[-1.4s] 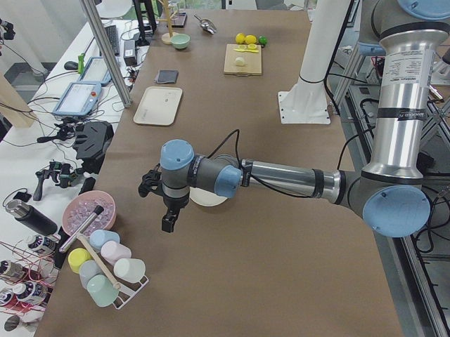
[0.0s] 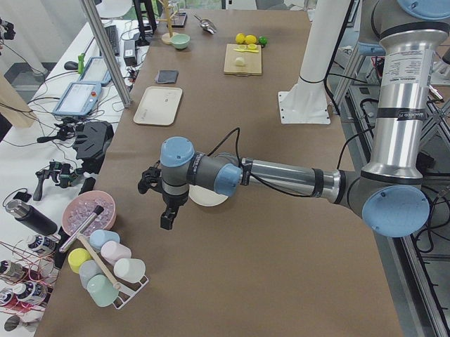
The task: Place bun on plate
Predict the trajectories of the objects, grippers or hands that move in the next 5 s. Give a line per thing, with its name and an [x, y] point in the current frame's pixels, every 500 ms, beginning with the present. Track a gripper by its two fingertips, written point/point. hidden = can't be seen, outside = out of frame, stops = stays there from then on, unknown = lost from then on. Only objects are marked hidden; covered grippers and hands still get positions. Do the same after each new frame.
round cream plate: [210, 189] [210, 189] [210, 189] [210, 189] [210, 189] [210, 189] [210, 189] [210, 188] [210, 184] [210, 180] [209, 173]
robot's left gripper: [169, 227]/[180, 206] [169, 228]/[181, 206] [169, 225]/[181, 204] [165, 220]/[179, 200] [166, 224]/[179, 204] [165, 221]/[178, 201] [178, 209]/[187, 190] [193, 212]/[199, 194] [197, 211]/[202, 197] [202, 204]/[202, 203] [202, 196]/[202, 195]
robot's right gripper: [232, 5]/outside [231, 4]/outside [232, 4]/outside [235, 3]/outside [234, 2]/outside [234, 3]/outside [232, 3]/outside [232, 3]/outside [231, 2]/outside [230, 2]/outside [223, 1]/outside

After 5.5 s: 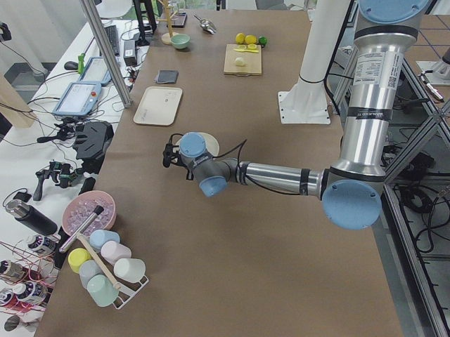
round cream plate: [198, 147] [200, 128] [201, 110] [205, 104] [211, 100] [216, 97] [227, 99] [238, 101] stops
small pale bun: [240, 61] [240, 61] [240, 61] hidden hidden hidden hidden [240, 61] [241, 70] [242, 80] [242, 91]
robot's left gripper: [192, 170]/[192, 169] [194, 143]/[194, 142] [202, 124]/[202, 124] [210, 112]/[210, 111] [216, 109]/[216, 108] [220, 109]/[220, 109] [225, 110]/[225, 109] [241, 113]/[241, 112] [230, 117]/[229, 111] [206, 124]/[207, 110] [191, 134]/[194, 121]
robot's right gripper: [219, 11]/[220, 6] [220, 34]/[221, 28] [227, 54]/[228, 47] [235, 65]/[237, 58] [240, 65]/[242, 59] [241, 67]/[242, 62] [241, 65]/[241, 64] [238, 65]/[239, 64] [235, 68]/[235, 68] [239, 79]/[239, 78] [241, 94]/[241, 93]

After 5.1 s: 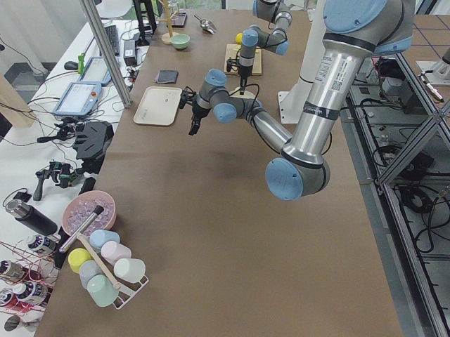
small pale bun: [243, 92] [243, 95] [243, 99] [243, 101] stops
robot's left gripper: [191, 135]/[193, 121] [189, 138]/[191, 125] [188, 138]/[191, 125] [188, 141]/[191, 127] [185, 142]/[189, 129] [175, 159]/[180, 145] [165, 184]/[172, 166] [162, 214]/[171, 193] [174, 225]/[182, 202] [178, 230]/[185, 207] [177, 232]/[184, 208]
robot's right gripper: [241, 96]/[241, 95] [242, 102]/[242, 98] [243, 102]/[244, 93] [240, 99]/[242, 91] [223, 78]/[226, 69] [209, 38]/[211, 31] [217, 12]/[216, 5] [228, 4]/outside stops

